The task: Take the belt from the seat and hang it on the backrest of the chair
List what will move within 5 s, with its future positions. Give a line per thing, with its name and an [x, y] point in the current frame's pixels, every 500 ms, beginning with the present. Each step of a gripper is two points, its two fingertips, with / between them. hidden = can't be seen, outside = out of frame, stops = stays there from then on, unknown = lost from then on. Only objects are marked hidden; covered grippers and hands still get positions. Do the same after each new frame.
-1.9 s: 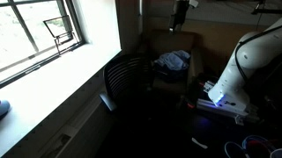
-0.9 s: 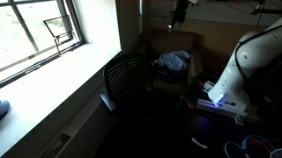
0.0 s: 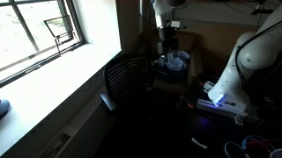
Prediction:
black robot gripper: [163, 60]/[175, 57] [154, 65]/[167, 62] [146, 86]/[160, 84] [145, 92]/[159, 91] [142, 99]/[156, 99] [137, 107]/[151, 107] [134, 111]/[147, 112] [132, 113]/[145, 116] [130, 115]/[143, 119] [129, 117]/[141, 122] [128, 119]/[140, 124]

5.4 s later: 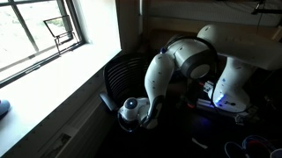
brown leather belt: hidden hidden hidden hidden hidden [137, 119] [137, 119] [134, 111] [135, 94] [136, 77] [137, 59]
black robot gripper: [128, 119]/[139, 125] [128, 120]/[139, 125] [128, 120]/[139, 125] [128, 120]/[138, 126] [126, 120]/[136, 126] [125, 121]/[129, 124] [125, 122]/[126, 123] [120, 104]/[122, 105] [123, 83]/[124, 83] [126, 61]/[127, 61] [128, 37]/[130, 37]

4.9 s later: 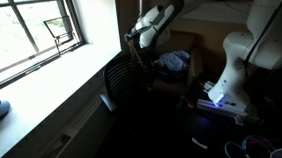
brown leather belt: [137, 62] [136, 40] [138, 32] [138, 31] [134, 26] [119, 27] [114, 29] [116, 27] [99, 32] [101, 33] [104, 30]
black robot gripper: [128, 42]/[130, 42] [127, 12]/[129, 12] outside outside outside outside outside outside outside outside outside

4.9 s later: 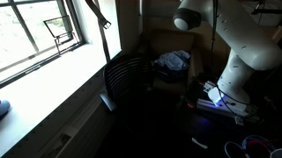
brown leather belt: [103, 31] [105, 30] [106, 37] [110, 48] [112, 53] [117, 62] [123, 60] [127, 61] [129, 68] [130, 73] [131, 79]
black robot gripper: outside outside [90, 18]/[92, 19] [98, 38]/[100, 38] [104, 47]/[106, 47] [113, 58]/[115, 57] [122, 55]/[124, 54] [127, 58]/[129, 57] [129, 69]/[131, 68] [131, 78]/[133, 77] [132, 90]/[137, 87]

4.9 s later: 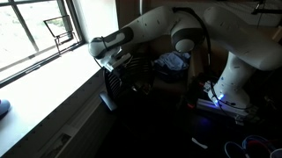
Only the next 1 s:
brown leather belt: [131, 79] [130, 81] [125, 78]
black robot gripper: [134, 90]/[136, 88] [128, 90]/[140, 84] [125, 70]/[137, 61]

